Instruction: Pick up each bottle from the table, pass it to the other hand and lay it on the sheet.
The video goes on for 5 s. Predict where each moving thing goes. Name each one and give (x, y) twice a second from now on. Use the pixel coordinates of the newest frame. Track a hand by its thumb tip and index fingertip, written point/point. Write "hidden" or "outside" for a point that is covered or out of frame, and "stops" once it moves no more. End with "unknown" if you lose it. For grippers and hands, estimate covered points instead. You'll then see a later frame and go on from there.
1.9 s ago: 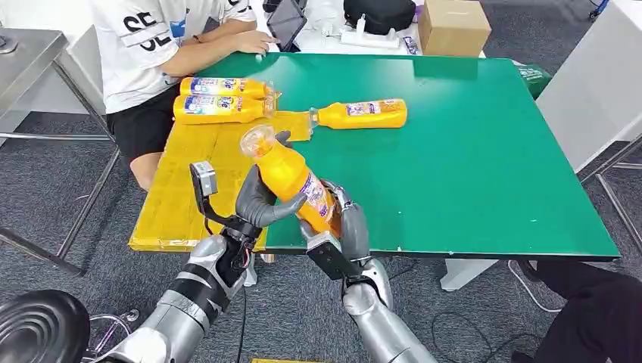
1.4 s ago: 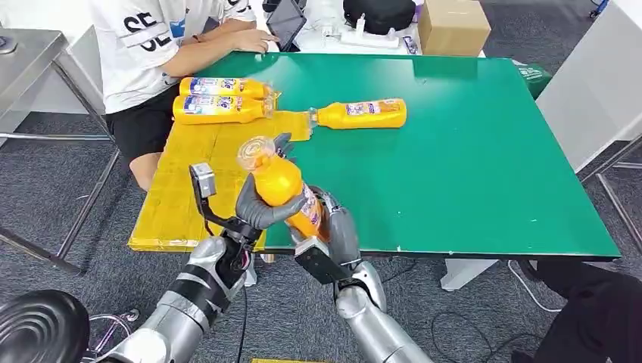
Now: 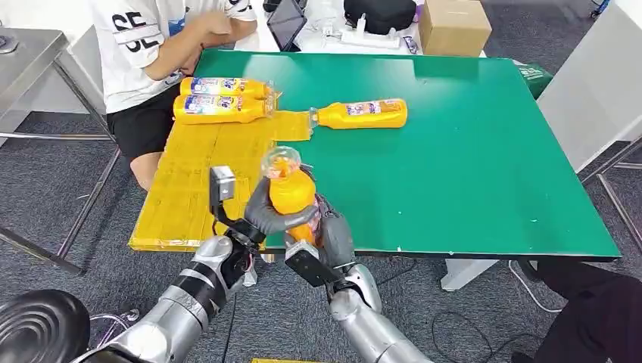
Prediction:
orange detergent bottle: (295, 201) (243, 166) (207, 147) (200, 159) (200, 175) (204, 193) (207, 199) (211, 202) stops
white handheld remote: hidden hidden (620, 271) (614, 267) (609, 268) (605, 273) (606, 273) (621, 261) hidden hidden hidden
left robot hand: (317, 208)/(310, 167) (268, 165)/(232, 138) (233, 145)/(192, 125) (226, 172)/(228, 146) (224, 193)/(245, 162) (227, 206)/(245, 174) (231, 209)/(247, 176) (237, 208)/(247, 170) (246, 206)/(249, 169) (252, 205)/(251, 170) (252, 205)/(251, 170)
right robot hand: (288, 236)/(316, 196) (307, 213)/(331, 164) (327, 196)/(347, 141) (348, 193)/(364, 132) (355, 193)/(367, 130) (350, 195)/(358, 134) (344, 197)/(350, 139) (341, 198)/(346, 142) stops
human hand (white shirt) on the left: (222, 15)/(232, 24) (215, 19)/(224, 29) (211, 21)/(219, 32) (211, 20)/(219, 31) (211, 20)/(219, 31) (211, 20)/(219, 31) (211, 20)/(219, 32) (244, 27)/(258, 37) (262, 34)/(277, 41) (259, 46)/(272, 52) (234, 71)/(244, 80)
human hand (dark clothes): outside outside (625, 242)/(612, 254) (624, 240)/(609, 245) (622, 244)/(606, 245) (618, 250)/(601, 250) (617, 250)/(599, 250) (625, 245)/(609, 244) outside outside outside

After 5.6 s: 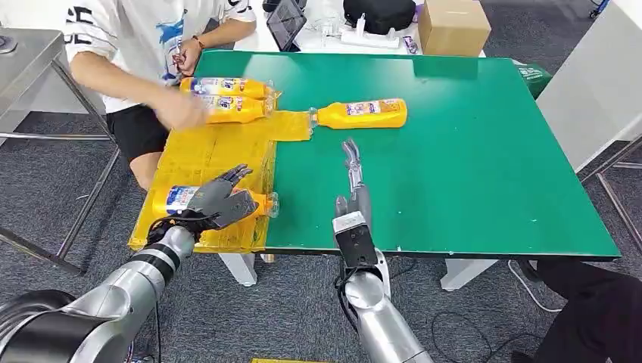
orange detergent bottle: (213, 203) (213, 203) (213, 203) (211, 203) (211, 180) (214, 141) (215, 137) (215, 134) stops
orange detergent bottle: (360, 114) (368, 115) (371, 159) (367, 205) stops
left robot hand: (253, 205)/(251, 170) (224, 177)/(191, 139) (217, 164)/(158, 123) (226, 166)/(158, 123) (233, 171)/(168, 125) (242, 173)/(180, 124) (248, 170)/(189, 120) (254, 166)/(198, 115) (257, 165)/(203, 114) (255, 169)/(202, 118) (256, 174)/(204, 124)
right robot hand: (340, 198)/(345, 142) (356, 211)/(398, 165) (361, 216)/(423, 175) (356, 217)/(418, 174) (352, 213)/(398, 167) (355, 207)/(378, 160) (357, 213)/(367, 167) (359, 220)/(357, 173) (367, 224)/(356, 178) (383, 230)/(371, 182) (389, 234)/(382, 186)
human hand (white shirt) on the left: (203, 102)/(209, 114) (314, 108)/(306, 128) (353, 157)/(338, 178) (298, 197)/(285, 215) (225, 160)/(219, 186) (223, 110)/(218, 141) (218, 77)/(218, 101) (213, 45)/(218, 62) (211, 25)/(219, 38) stops

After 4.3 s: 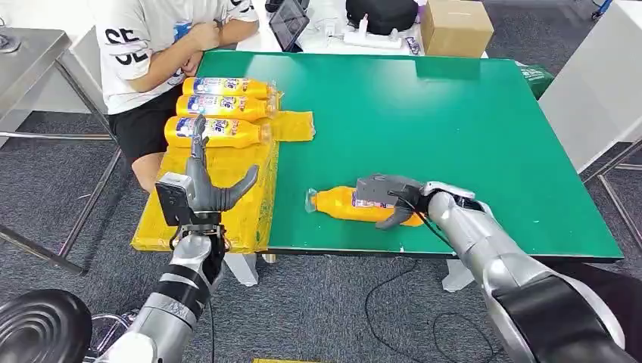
orange detergent bottle: (366, 206) (366, 208) (366, 206) (365, 192) (379, 136) (424, 122) (375, 152) (327, 182) (307, 196) (305, 199) (299, 206)
left robot hand: (255, 166)/(202, 115) (256, 172)/(203, 122) (257, 176)/(205, 126) (257, 181)/(206, 131) (256, 184)/(206, 138) (269, 187)/(226, 144) (289, 204)/(249, 159) (310, 222)/(273, 175) (317, 230)/(282, 182) (316, 231)/(285, 182) (316, 231)/(291, 179)
right robot hand: (378, 226)/(365, 180) (389, 236)/(380, 185) (388, 232)/(384, 187) (385, 219)/(388, 178) (386, 174)/(409, 133) (407, 163)/(459, 120) (368, 195)/(406, 151) (328, 227)/(352, 182) (311, 240)/(331, 196) (307, 243)/(328, 200) (300, 247)/(321, 208)
human hand (white shirt) on the left: (212, 26)/(220, 38) (213, 26)/(221, 38) (213, 27)/(221, 39) (214, 27)/(222, 39) (212, 25)/(221, 37) (202, 24)/(210, 34) (192, 29)/(202, 37) (182, 33)/(194, 41) (183, 33)/(196, 42) (185, 32)/(199, 41) (180, 33)/(193, 42)
human hand (white shirt) on the right: (184, 65)/(188, 74) (185, 66)/(189, 75) (185, 66)/(189, 76) (185, 66)/(189, 76) (184, 65)/(189, 74) (177, 58)/(185, 68) (175, 49)/(181, 61) (172, 39)/(177, 55) (179, 29)/(184, 44) (187, 20)/(193, 33) (188, 15)/(194, 27)

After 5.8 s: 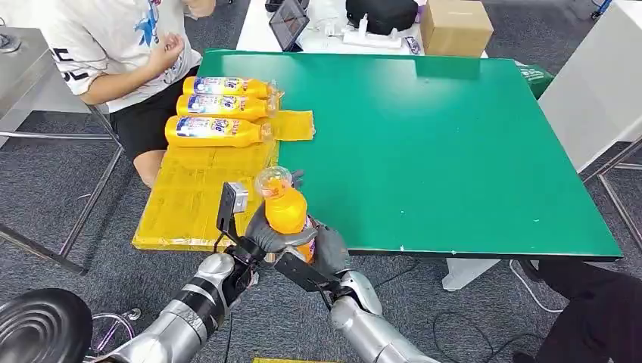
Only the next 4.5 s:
orange detergent bottle: (290, 217) (283, 216) (276, 214) (266, 210) (242, 193) (217, 176) (204, 171) (208, 186) (211, 200) (214, 209)
left robot hand: (315, 232)/(302, 173) (307, 228)/(294, 178) (299, 224)/(285, 184) (286, 219)/(275, 185) (258, 205)/(258, 170) (230, 191)/(240, 155) (216, 187)/(232, 151) (226, 200)/(238, 163) (235, 212)/(243, 175) (241, 220)/(247, 183)
right robot hand: (289, 255)/(311, 220) (284, 254)/(304, 212) (280, 253)/(297, 205) (287, 245)/(303, 193) (342, 206)/(359, 167) (396, 167)/(414, 141) (425, 146)/(442, 127) (415, 151)/(430, 132) (404, 157)/(417, 137) (398, 160)/(409, 140)
human hand (white shirt) on the left: (171, 35)/(183, 42) (166, 35)/(177, 43) (162, 34)/(172, 44) (159, 34)/(168, 43) (161, 32)/(171, 40) (162, 29)/(173, 37) (163, 30)/(174, 37) (163, 34)/(174, 41) (163, 39)/(174, 45) (162, 41)/(174, 47)
human hand (white shirt) on the right: (189, 7)/(195, 17) (175, 15)/(178, 26) (162, 22)/(162, 34) (151, 27)/(148, 39) (146, 20)/(141, 29) (142, 13)/(134, 19) (152, 9)/(145, 12) (184, 8)/(184, 11) (216, 7)/(223, 9) (235, 7)/(247, 8)

